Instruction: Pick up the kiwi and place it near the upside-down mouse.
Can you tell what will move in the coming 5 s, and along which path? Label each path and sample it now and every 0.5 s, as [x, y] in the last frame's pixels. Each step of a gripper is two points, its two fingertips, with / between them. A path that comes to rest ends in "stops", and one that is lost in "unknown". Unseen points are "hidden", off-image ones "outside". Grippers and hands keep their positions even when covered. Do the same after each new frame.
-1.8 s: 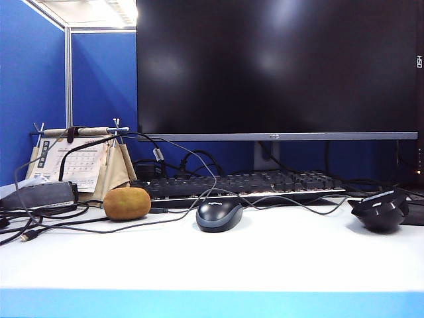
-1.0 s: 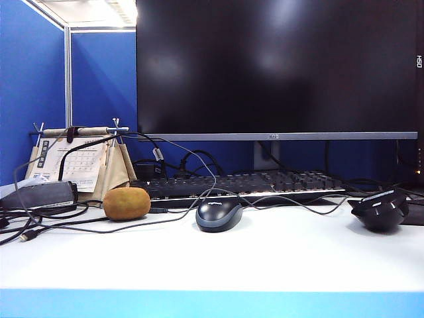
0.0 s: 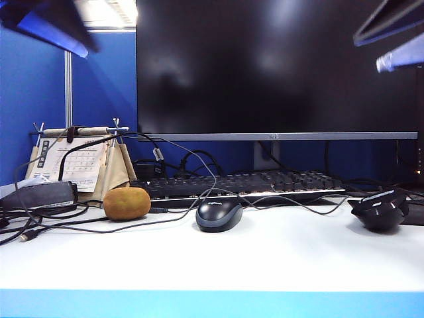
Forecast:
brown kiwi: [127, 203] [127, 203] [127, 203] [127, 203] [130, 201] [134, 201] [138, 203] [141, 203] [153, 158] [269, 115] [360, 148]
robot's left gripper: [88, 53]/[100, 50] [92, 122]/[117, 121] [104, 180]/[130, 183] [109, 176]/[133, 181] [115, 210]/[139, 213] [136, 193]/[160, 198] [140, 210]/[165, 215] [136, 220]/[151, 224] [147, 180]/[164, 180] [257, 121]/[277, 113] [358, 190]/[389, 188]
robot's right gripper: [362, 43]/[388, 67] [360, 46]/[385, 73] [349, 44]/[373, 73] [351, 47]/[376, 73] [351, 47]/[376, 73] [352, 58]/[378, 84] [351, 56]/[377, 81] [352, 56]/[377, 81] [362, 24]/[388, 49] outside outside

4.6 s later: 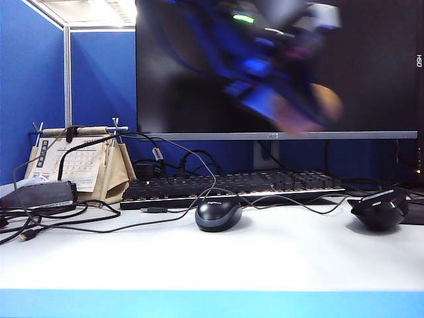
brown kiwi: [308, 109] [380, 162] [408, 204] [397, 228] [392, 228] stops
robot's left gripper: [303, 128]/[328, 120] [370, 191]/[402, 189] [406, 239]/outside [407, 245]/outside [381, 239]/outside [282, 94]/[325, 79] outside outside outside outside outside

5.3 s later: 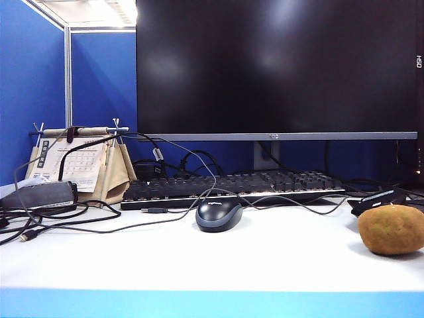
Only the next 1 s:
robot's left gripper: outside outside [5, 194]/[6, 194]

